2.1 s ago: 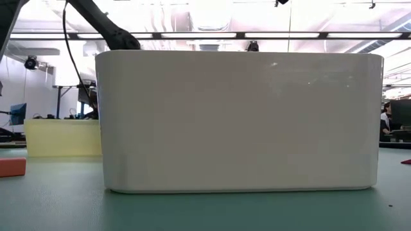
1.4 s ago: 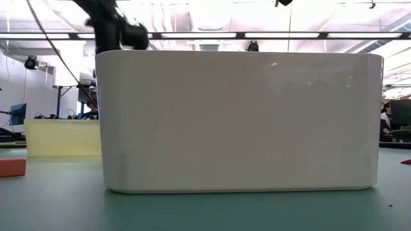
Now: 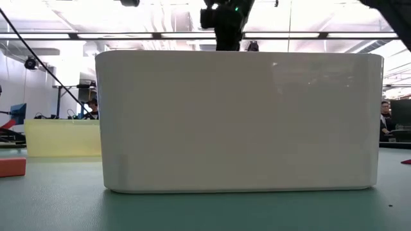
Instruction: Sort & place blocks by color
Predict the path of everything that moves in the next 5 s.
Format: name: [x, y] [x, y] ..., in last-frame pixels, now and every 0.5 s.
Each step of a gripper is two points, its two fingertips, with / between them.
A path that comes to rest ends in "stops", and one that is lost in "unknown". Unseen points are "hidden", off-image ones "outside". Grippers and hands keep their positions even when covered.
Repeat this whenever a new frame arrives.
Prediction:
robot's right gripper: [212, 66]/[212, 67] [210, 87]/[209, 89] [215, 125]/[212, 126] [218, 148]/[215, 148] [215, 150]/[213, 150] [213, 130]/[213, 131] [222, 90]/[227, 92] [255, 97]/[261, 98] [284, 118]/[291, 118] [290, 127]/[297, 127] [290, 133]/[299, 133]

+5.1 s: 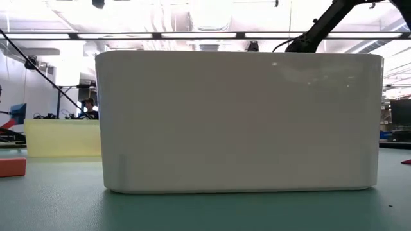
robot's right gripper: [290, 133]/[300, 132] [258, 85]/[266, 89] [245, 30]/[248, 35] [251, 15]/[253, 19] [251, 14]/[253, 18] [251, 14]/[252, 18] [250, 16]/[251, 19] stops

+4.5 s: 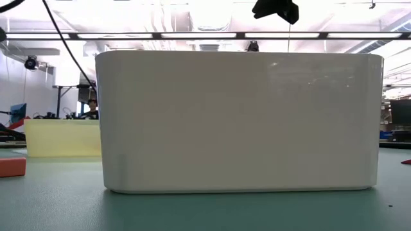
robot's left gripper: outside outside outside outside outside [62, 17]/[71, 2] outside outside outside outside outside
robot's right gripper: [247, 15]/[248, 18] [247, 15]/[248, 18] [247, 17]/[249, 20] [247, 17]/[249, 20] [247, 16]/[248, 20] outside outside outside outside outside outside

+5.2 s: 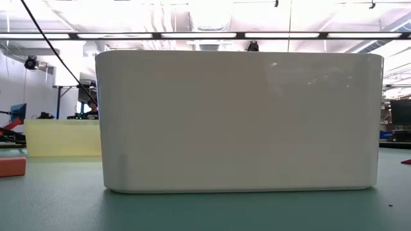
wooden arch block: hidden hidden hidden hidden [237, 35] [229, 53] hidden hidden hidden hidden hidden
robot's left gripper: outside outside outside outside outside outside outside outside outside [126, 3]/outside outside
robot's right gripper: outside outside outside outside [264, 12]/[265, 28] [222, 51]/[224, 63] [234, 80]/[232, 90] [227, 116]/[225, 123] [222, 95]/[221, 108] [231, 46]/[232, 50] [222, 32]/[227, 34]

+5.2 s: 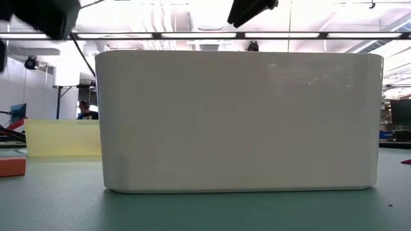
red rectangular block: [6, 167] [6, 167] [7, 167] [8, 160] [20, 120] [64, 50] [91, 75] hidden hidden hidden hidden
robot's left gripper: outside outside outside outside [10, 117]/[0, 112] [76, 40]/[72, 29] [104, 76]/[98, 75] [105, 116]/[101, 117] [101, 141]/[97, 142] [101, 147]/[96, 149] [104, 138]/[97, 141]
robot's right gripper: [225, 27]/[230, 30] [240, 33]/[244, 36] [241, 35]/[245, 38] [239, 34]/[243, 37] [239, 34]/[243, 37] [238, 33]/[244, 37] [237, 33]/[245, 38] [237, 33]/[245, 38] [237, 33]/[245, 38] [235, 31]/[245, 38] [236, 20]/[249, 34]

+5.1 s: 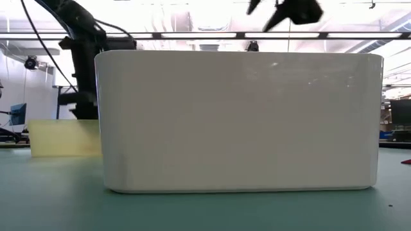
wooden triangle block: hidden hidden hidden hidden hidden hidden hidden hidden [291, 35] [266, 35] [256, 42]
robot's left gripper: [105, 132]/[98, 135] [122, 90]/[124, 87] [137, 52]/[142, 44] [141, 35]/[146, 23] [151, 9]/outside outside outside outside outside outside outside
robot's right gripper: [244, 19]/[257, 34] [329, 56]/[345, 61] outside outside outside outside outside [361, 56]/[369, 61] [285, 30]/[291, 38] [244, 18]/[251, 31] [261, 39]/[269, 53]

